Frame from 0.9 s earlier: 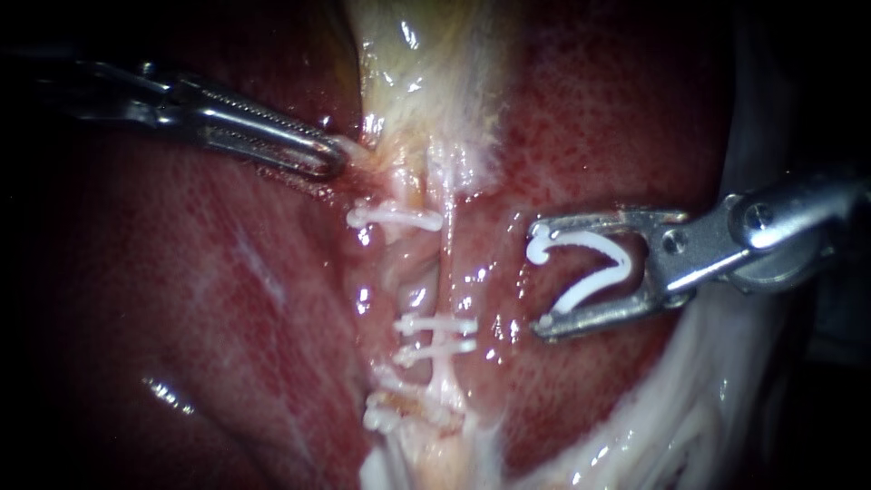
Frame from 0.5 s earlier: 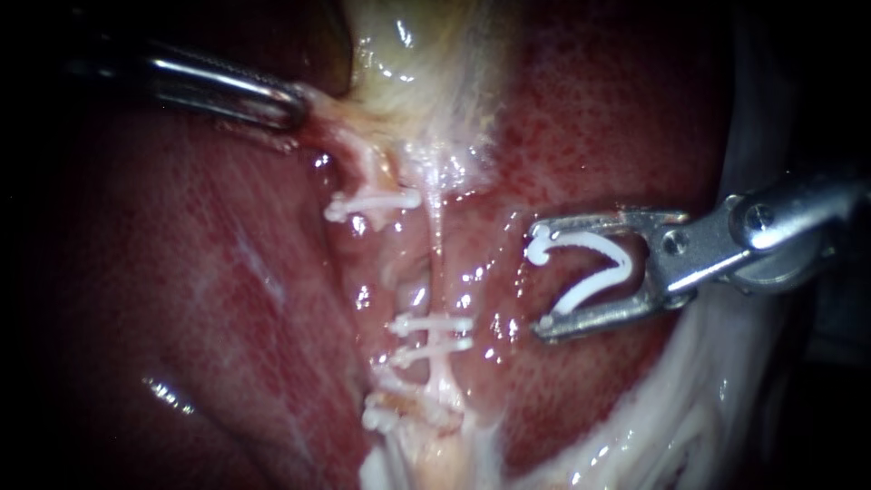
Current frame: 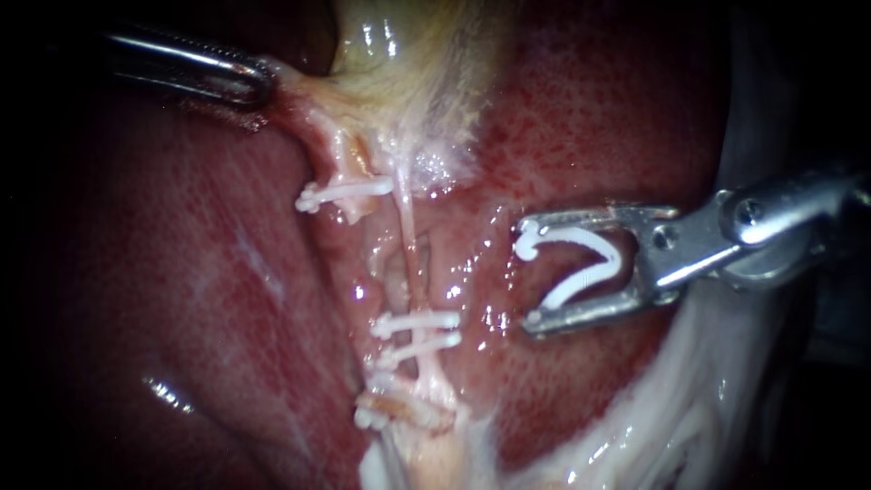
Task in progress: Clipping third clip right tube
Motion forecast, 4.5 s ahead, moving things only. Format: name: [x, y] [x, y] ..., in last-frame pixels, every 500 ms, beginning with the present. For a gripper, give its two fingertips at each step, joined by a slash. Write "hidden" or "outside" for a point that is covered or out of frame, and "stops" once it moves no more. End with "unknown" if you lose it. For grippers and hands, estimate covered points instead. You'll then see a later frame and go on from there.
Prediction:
white surgical clip: [569, 267] [512, 272] [477, 265] [443, 257] [408, 249] [403, 252] [397, 255] [392, 257] stops
right gripper: [520, 225]/[525, 324] [471, 235]/[461, 318] [435, 234]/[427, 308] [400, 233]/[393, 298] [365, 231]/[359, 287] [357, 237]/[353, 286] [349, 242]/[348, 285] [342, 248]/[342, 284] [335, 251]/[336, 274] [331, 250]/[334, 269]

